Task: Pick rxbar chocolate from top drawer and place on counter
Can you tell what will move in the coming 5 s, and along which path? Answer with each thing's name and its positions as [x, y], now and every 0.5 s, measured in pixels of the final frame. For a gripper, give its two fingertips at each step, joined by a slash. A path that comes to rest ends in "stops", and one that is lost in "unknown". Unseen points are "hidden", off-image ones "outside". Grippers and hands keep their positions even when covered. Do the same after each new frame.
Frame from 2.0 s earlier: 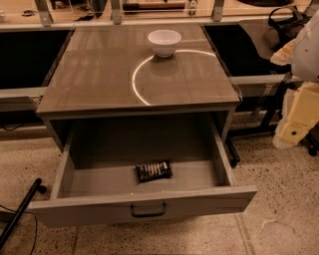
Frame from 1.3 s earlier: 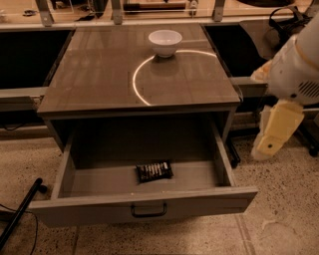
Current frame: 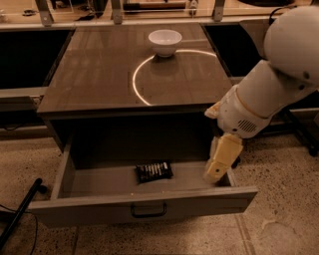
robot gripper with yellow fingers: [209, 179]/[206, 114] [193, 179]/[194, 119] [186, 179]/[189, 120] [174, 180]/[178, 124] [169, 180]/[172, 126] [166, 181]/[167, 130] [165, 182]/[164, 133] [161, 184]/[159, 137] [157, 187]/[156, 141] [155, 187]/[153, 146] [152, 180]/[150, 153]

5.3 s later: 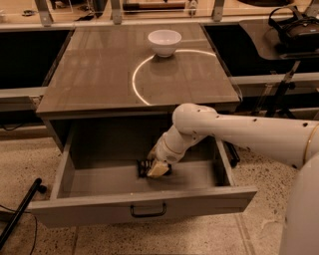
black rxbar chocolate bar: [155, 168] [158, 164] [163, 157] [168, 151] [170, 145] [171, 132] [172, 125] [172, 118] [170, 99] [169, 92] [167, 85]
robot gripper with yellow fingers: [150, 175]/[149, 158] [152, 172]/[151, 155] [157, 165]/[156, 148] [160, 159]/[159, 142] [161, 154]/[159, 136] [163, 141]/[159, 123] [164, 134]/[160, 115] [164, 128]/[159, 109] [163, 109]/[160, 91] [161, 101]/[160, 84] [159, 93]/[160, 78]

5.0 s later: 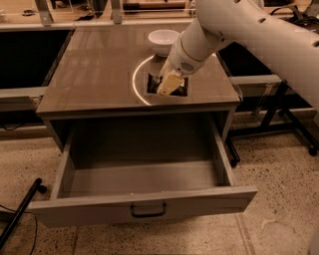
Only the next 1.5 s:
black rxbar chocolate bar: [167, 85] [170, 77] [171, 78] [171, 83]
robot gripper with yellow fingers: [159, 93]/[160, 78] [162, 83]/[164, 68] [163, 80]/[169, 58] [164, 80]/[172, 52]

